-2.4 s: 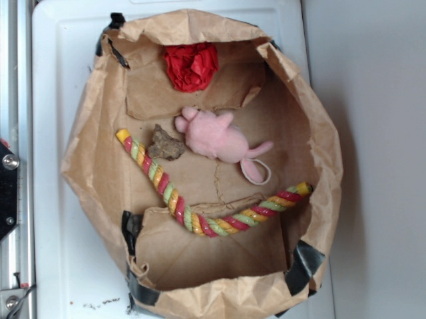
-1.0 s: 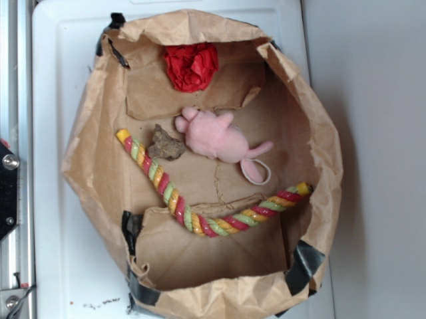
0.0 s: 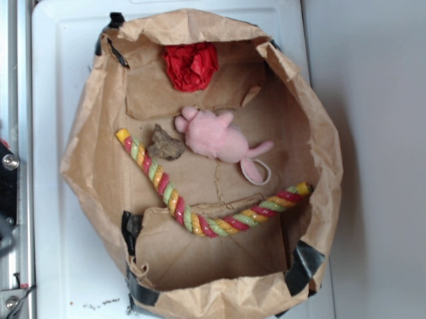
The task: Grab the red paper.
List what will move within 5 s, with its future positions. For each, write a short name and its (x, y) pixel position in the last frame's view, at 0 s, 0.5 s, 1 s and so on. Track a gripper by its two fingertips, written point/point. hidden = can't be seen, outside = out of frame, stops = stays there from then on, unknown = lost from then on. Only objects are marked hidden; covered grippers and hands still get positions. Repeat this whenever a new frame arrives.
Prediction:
black gripper: outside (110, 83)/(93, 150) (172, 74)/(155, 138) (218, 75)/(201, 135) (224, 76)/(208, 136) (220, 78)/(204, 138) (206, 83)/(203, 141) (195, 81)/(204, 137) (190, 72)/(210, 125) (181, 67)/(209, 115) (178, 52)/(206, 98)

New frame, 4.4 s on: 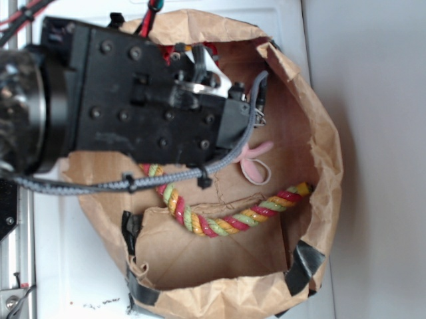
crumpled red paper: (191, 66) (191, 66) (191, 66) hidden hidden (184, 66) (181, 66) hidden hidden hidden (181, 76)
black gripper: (181, 70)/(210, 118) (179, 55)/(207, 102) (180, 52)/(207, 97) (180, 53)/(208, 96) (176, 55)/(205, 96) (168, 60)/(200, 97) (163, 63)/(195, 99) (182, 64)/(211, 101) (205, 61)/(227, 102) (216, 52)/(218, 95) (227, 47)/(210, 89)

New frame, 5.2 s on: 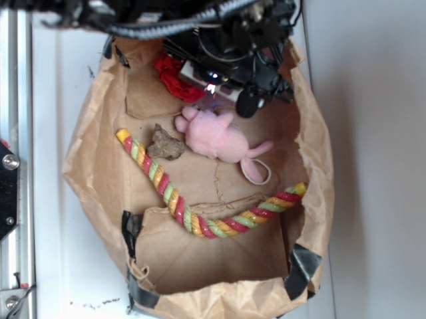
black gripper: (230, 47)/(208, 88) (221, 52)/(198, 92) (213, 51)/(197, 94) (205, 50)/(197, 96) (206, 50)/(200, 97) (211, 51)/(204, 98) (210, 53)/(203, 100) (210, 56)/(203, 104) (210, 56)/(203, 105) (206, 59)/(196, 108) (201, 61)/(188, 110)

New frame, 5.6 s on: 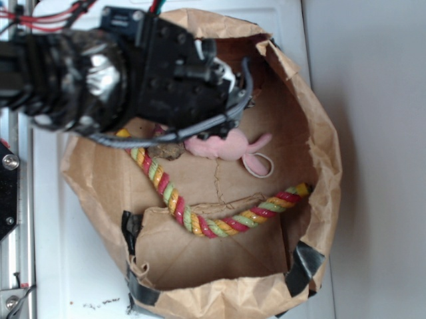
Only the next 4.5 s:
crumpled red paper: hidden hidden hidden hidden hidden hidden hidden (247, 96) (242, 132) (223, 179)
black gripper: (196, 63)/(180, 113) (209, 57)/(192, 103) (214, 55)/(197, 97) (209, 61)/(194, 98) (209, 65)/(197, 94) (213, 64)/(201, 92) (231, 68)/(216, 96) (254, 83)/(235, 109) (250, 118)/(229, 146) (232, 163)/(210, 194)

